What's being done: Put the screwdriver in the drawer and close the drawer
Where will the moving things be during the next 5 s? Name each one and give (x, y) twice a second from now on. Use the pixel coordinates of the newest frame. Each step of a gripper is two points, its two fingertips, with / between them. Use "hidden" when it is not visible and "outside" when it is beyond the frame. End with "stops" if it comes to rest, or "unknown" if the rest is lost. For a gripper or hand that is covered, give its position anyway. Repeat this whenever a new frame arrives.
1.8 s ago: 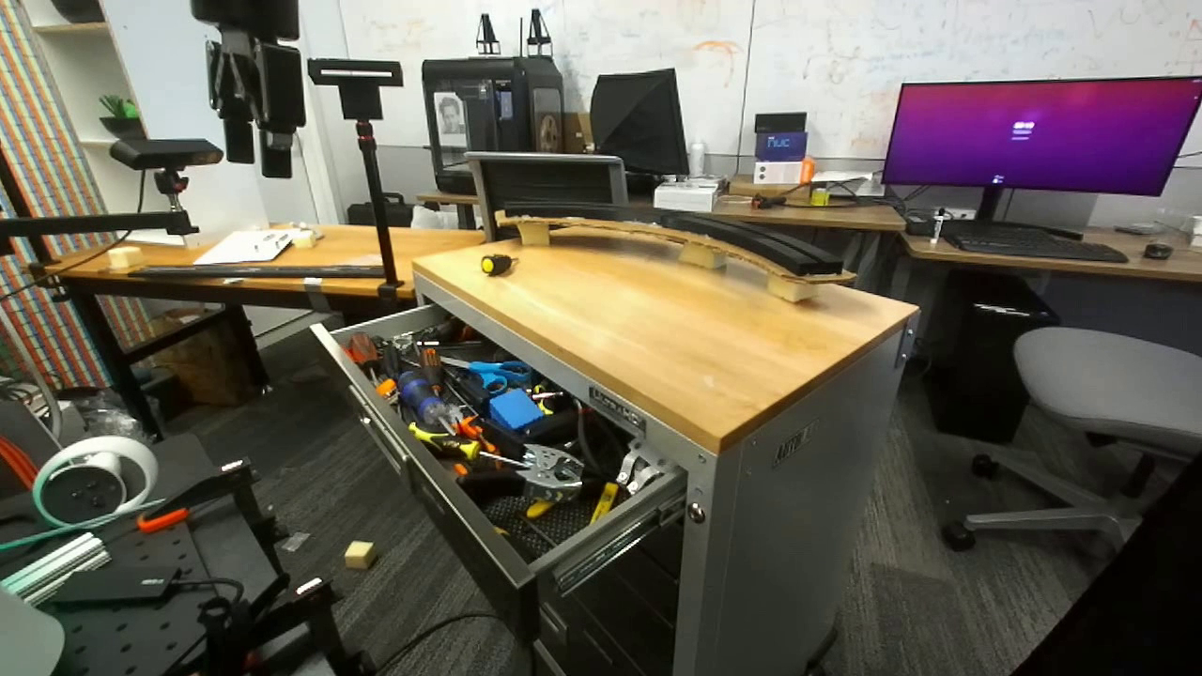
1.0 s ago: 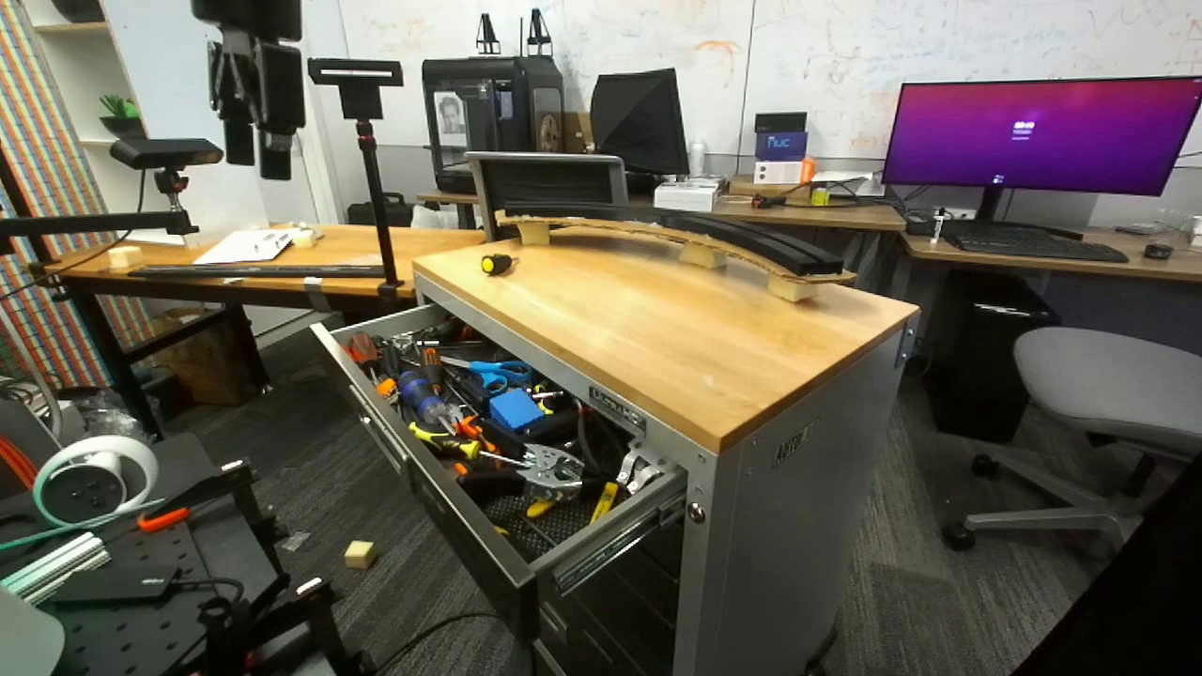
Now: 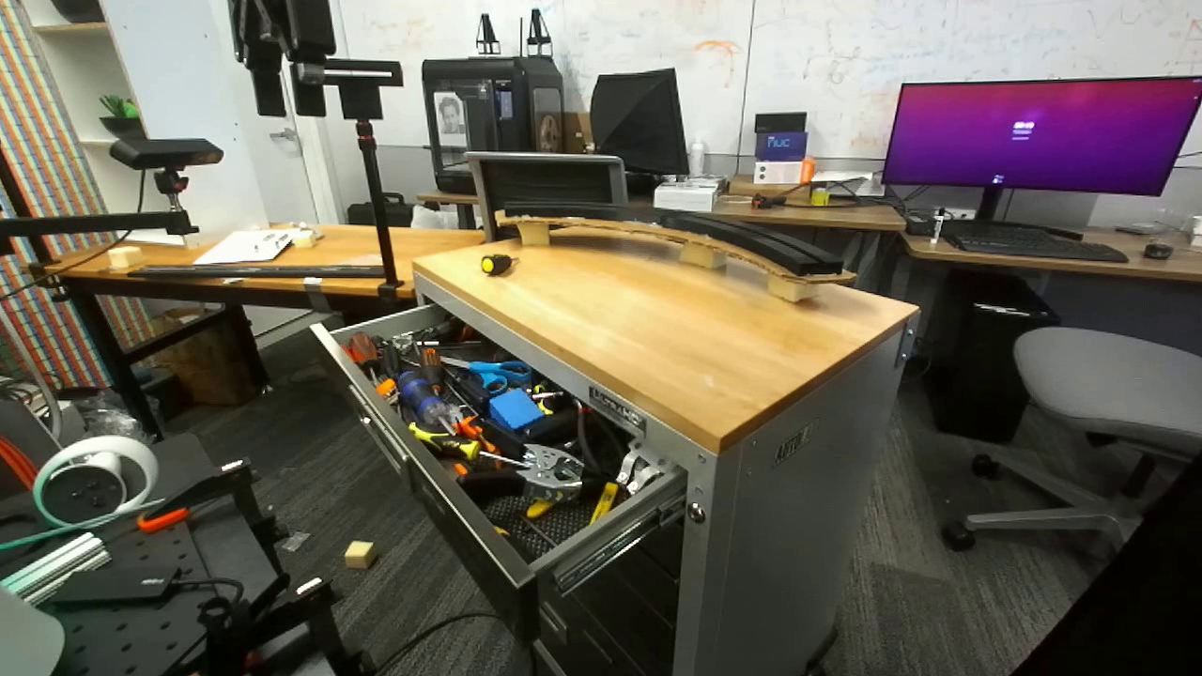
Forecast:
black and yellow screwdriver: (498, 265) (498, 265) (498, 265) (498, 265) (498, 265) (498, 265) (498, 265) (505, 261) (419, 276) (389, 269) (393, 319)
gripper: (314, 117)/(277, 119) (314, 118)/(277, 120) (375, 141)/(338, 122) (398, 168)/(357, 156) (447, 223)/(406, 214) (485, 246)/(446, 240) (503, 255)/(467, 250) (511, 258)/(495, 259) (442, 278)/(426, 276) (377, 270)/(359, 266) (425, 240)/(399, 239)

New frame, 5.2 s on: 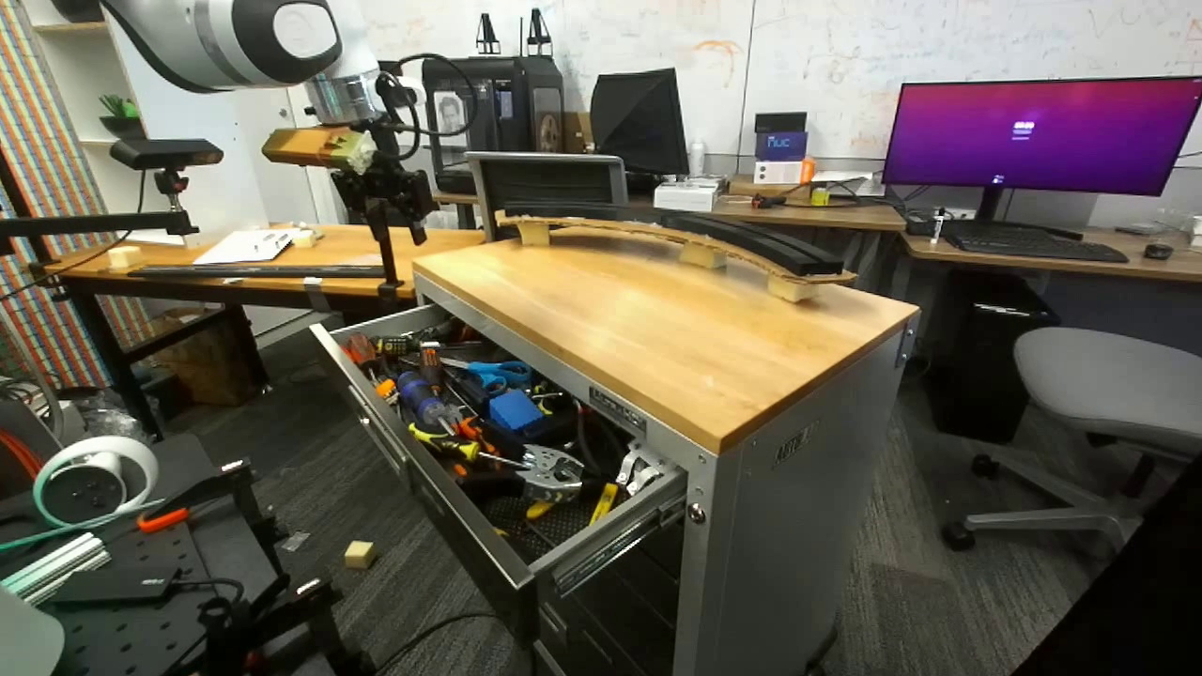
black and yellow screwdriver: (396, 346) (409, 340) (409, 340) (409, 340) (409, 340) (416, 338) (445, 329) hidden hidden hidden hidden
metal tool drawer: (492, 439) (492, 439) (492, 439) (492, 439) (492, 439) (499, 437) (531, 425) (548, 417) (556, 413) stops
gripper: (422, 243)/(386, 240) (365, 255)/(315, 248) (289, 326)/(246, 315) (317, 386)/(277, 372) (316, 422)/(296, 419) (341, 379)/(340, 380) (384, 368)/(381, 369) (416, 367)/(414, 368) (430, 364)/(428, 366) (445, 372)/(443, 374) (449, 390)/(439, 395)

